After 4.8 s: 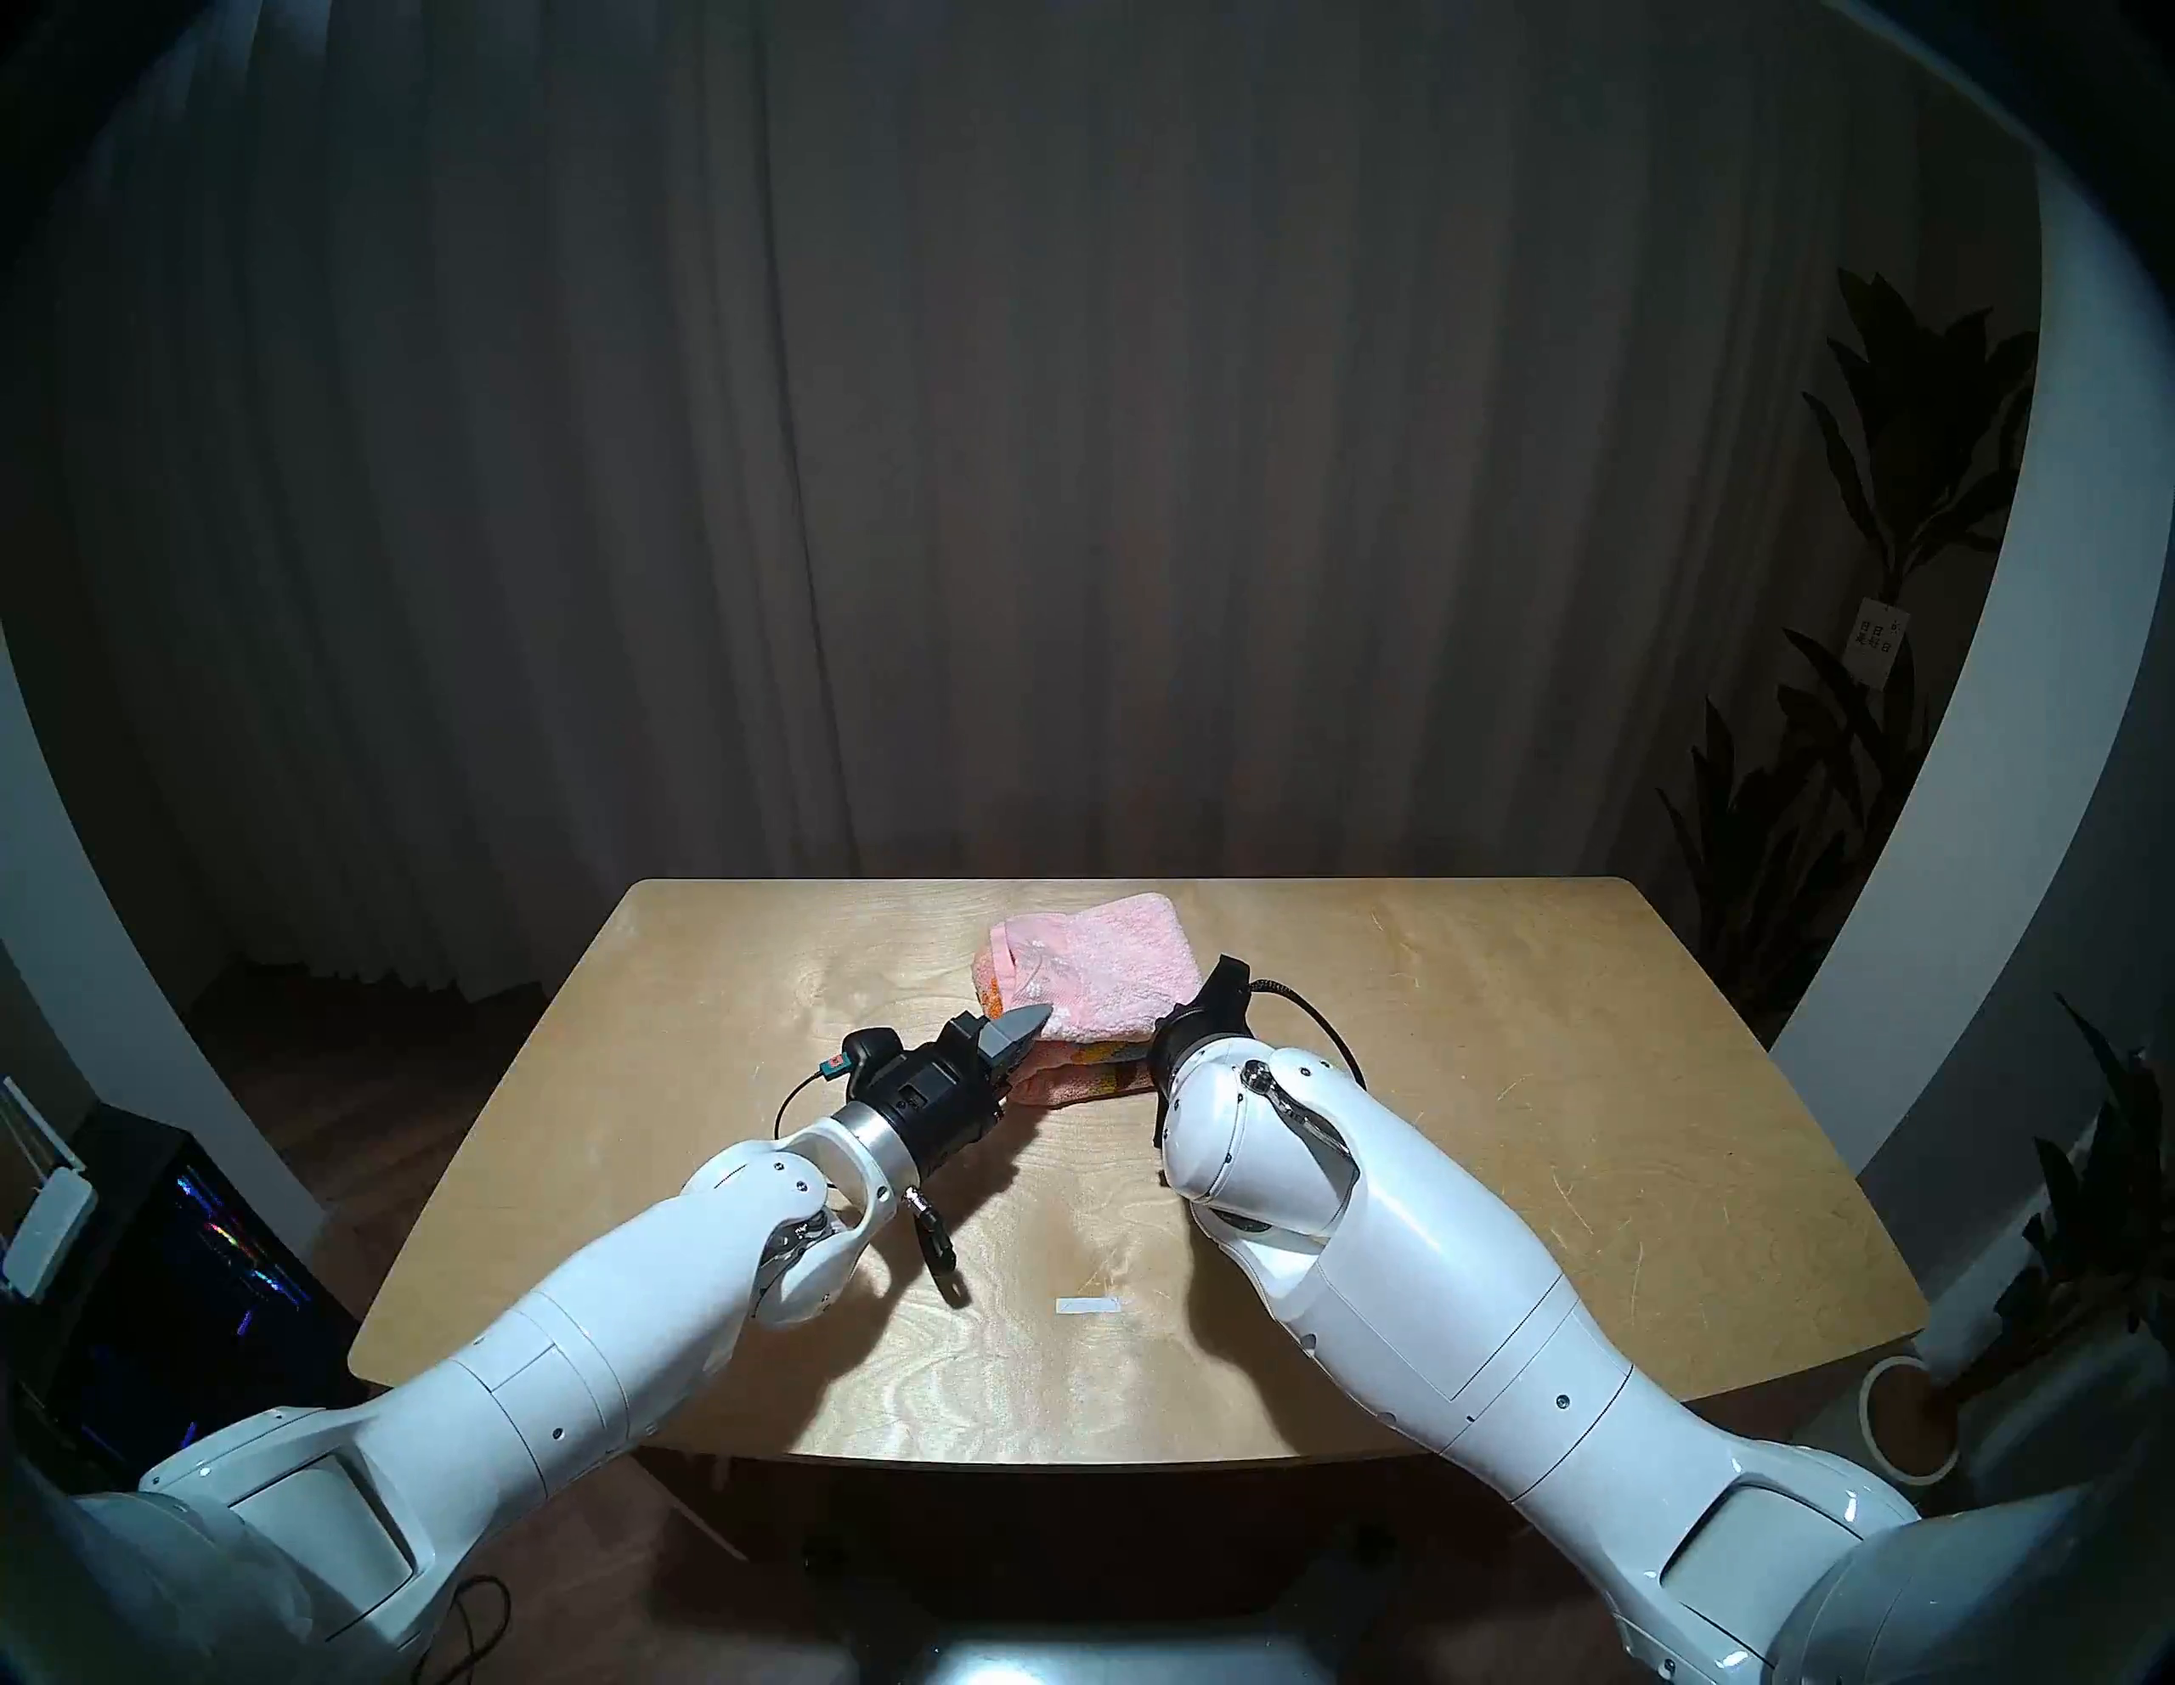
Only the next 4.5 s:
robot's left gripper: [1051, 1017]/[1051, 1015] [1044, 1037]/[1060, 980] [1024, 1041]/[1042, 978] [967, 1018]/[987, 957] [872, 962]/[908, 918] [829, 962]/[879, 932] [774, 966]/[842, 953] [740, 938]/[824, 940] [704, 928]/[796, 930] [696, 947]/[789, 949]
robot's right gripper: [1170, 1018]/[1172, 1016] [1167, 1024]/[1169, 1021] [1159, 1075]/[1186, 990] [1205, 1099]/[1240, 1009] [1358, 965]/[1392, 874] [1432, 911]/[1431, 823] [1436, 906]/[1396, 838] [1431, 915]/[1376, 863] [1432, 888]/[1376, 845] [1423, 888]/[1364, 854]

